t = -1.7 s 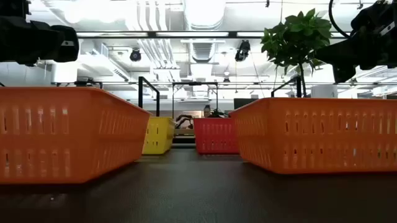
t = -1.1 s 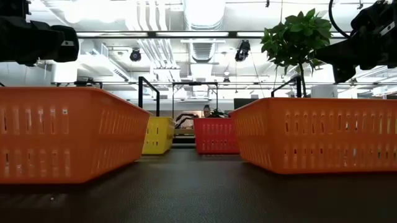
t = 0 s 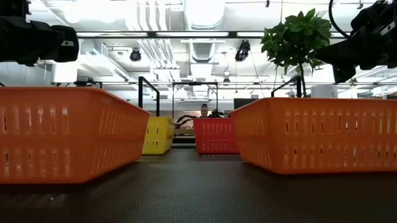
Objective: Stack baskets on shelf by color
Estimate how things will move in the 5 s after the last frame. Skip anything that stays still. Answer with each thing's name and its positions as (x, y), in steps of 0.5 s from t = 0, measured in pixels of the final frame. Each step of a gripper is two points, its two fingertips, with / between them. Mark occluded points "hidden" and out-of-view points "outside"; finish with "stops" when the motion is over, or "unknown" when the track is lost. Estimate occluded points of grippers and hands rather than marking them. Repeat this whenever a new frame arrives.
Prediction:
left gripper: (73, 58)/(61, 60) (73, 58)/(61, 60) (73, 58)/(61, 60) (73, 58)/(61, 60) (73, 58)/(61, 60) (73, 58)/(61, 60) (73, 54)/(60, 56) (72, 37)/(59, 38) (71, 29)/(57, 30) (69, 25)/(56, 25) (69, 24)/(55, 24)
right gripper: (315, 55)/(337, 82) (315, 55)/(337, 82) (315, 55)/(337, 82) (315, 55)/(337, 82) (315, 55)/(337, 82) (315, 55)/(337, 82) (315, 55)/(337, 82) (315, 55)/(337, 82) (315, 52)/(337, 80) (315, 48)/(337, 78) (316, 34)/(335, 69)

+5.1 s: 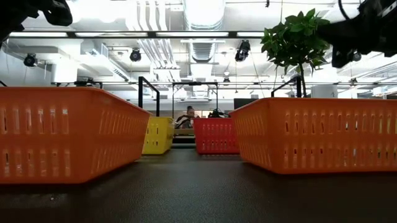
red plastic basket: (223, 136) (223, 136) (223, 136) (223, 136) (223, 136) (223, 136) (223, 136) (223, 136) (221, 131) (217, 117) (201, 85)
right gripper: (316, 31)/(334, 66) (306, 23)/(322, 61) (285, 16)/(303, 51) (243, 14)/(258, 32) (201, 17)/(207, 21) (198, 46)/(201, 48) (229, 106)/(237, 108) (221, 118)/(226, 118) (217, 117)/(221, 117) (214, 101)/(217, 100) (196, 67)/(199, 67)

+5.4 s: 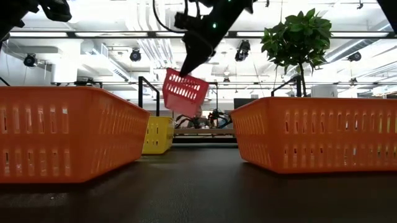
red plastic basket: (185, 93) (181, 110) (181, 116) (181, 117) (179, 117) (176, 117) stops
right gripper: (180, 76)/(183, 76) (176, 98)/(178, 98) (173, 97)/(176, 98) (198, 98)/(201, 99) (200, 92)/(202, 93) (194, 84)/(196, 85) (185, 74)/(188, 75) (167, 55)/(170, 57) (150, 73)/(157, 77) (134, 100)/(145, 106) (133, 119)/(142, 122)

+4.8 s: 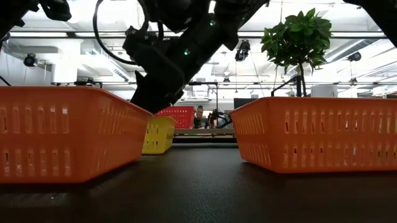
yellow plastic basket: (146, 135) (146, 135) (144, 101) (183, 63) (212, 73) (225, 99) (225, 108) (221, 115) (223, 117) stops
right gripper: (127, 113)/(140, 120) (142, 126)/(145, 125) (136, 91)/(140, 91) (179, 52)/(182, 53) (209, 66)/(212, 66) (221, 94)/(224, 94) (220, 105)/(223, 105) (216, 111)/(219, 112) (218, 115)/(221, 115) (220, 106)/(223, 105) (239, 92)/(242, 91)

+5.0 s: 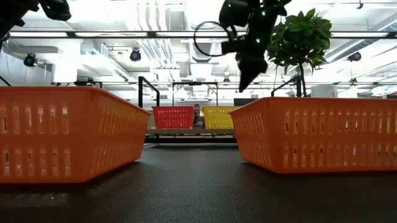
right gripper: (239, 92)/(242, 91) (244, 108)/(247, 107) (242, 121)/(245, 120) (223, 100)/(226, 99) (214, 90)/(217, 90) (222, 99)/(225, 99) (230, 108)/(233, 108) (224, 108)/(227, 109) (218, 109)/(222, 109) (213, 108)/(216, 108) (210, 98)/(212, 98)

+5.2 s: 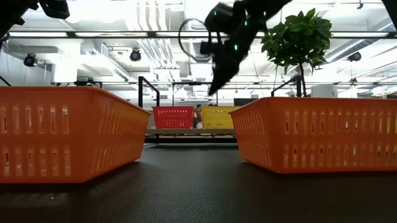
orange plastic basket: (323, 135) (323, 135) (323, 135) (323, 135) (320, 135) (316, 135) (312, 135) (249, 94) (239, 67) (254, 88) (263, 105)
right gripper: (208, 95)/(211, 95) (217, 70)/(220, 70) (243, 55)/(255, 56) (298, 55)/(328, 58) (327, 70)/(358, 72) (339, 93)/(360, 94) (351, 116)/(361, 116) (286, 70)/(292, 68) (241, 56)/(245, 54) (257, 78)/(260, 77) (266, 97)/(269, 95)

